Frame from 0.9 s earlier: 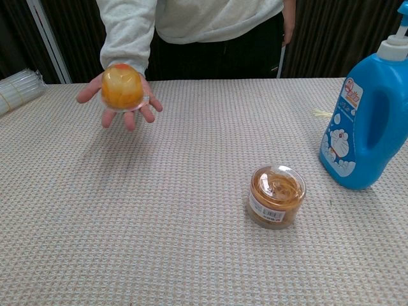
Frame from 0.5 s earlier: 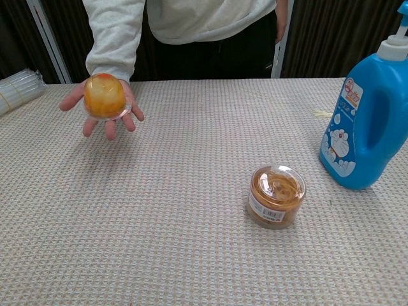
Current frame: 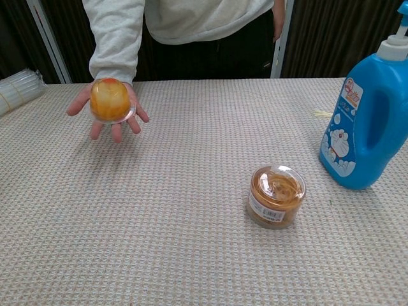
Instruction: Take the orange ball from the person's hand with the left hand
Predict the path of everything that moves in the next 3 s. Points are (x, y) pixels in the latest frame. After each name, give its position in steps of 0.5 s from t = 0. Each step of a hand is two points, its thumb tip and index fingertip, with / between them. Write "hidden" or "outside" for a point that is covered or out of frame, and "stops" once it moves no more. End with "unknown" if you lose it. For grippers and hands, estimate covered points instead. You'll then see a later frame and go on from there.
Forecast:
orange ball-shaped jelly cup: (112, 101) (111, 100) (109, 96) (109, 100) (119, 58) (60, 130) (53, 190)
left robot hand: outside (47, 107)/(75, 54) (102, 113)/(121, 72) (109, 108)/(121, 84) (115, 68)/(129, 37) (51, 141)/(75, 107) (30, 197)/(67, 143)
human hand on the left: (68, 114)/(94, 139) (68, 113)/(92, 137) (66, 111)/(90, 135) (66, 114)/(90, 137) (73, 110)/(100, 126) (75, 105)/(102, 121) (75, 103)/(103, 119)

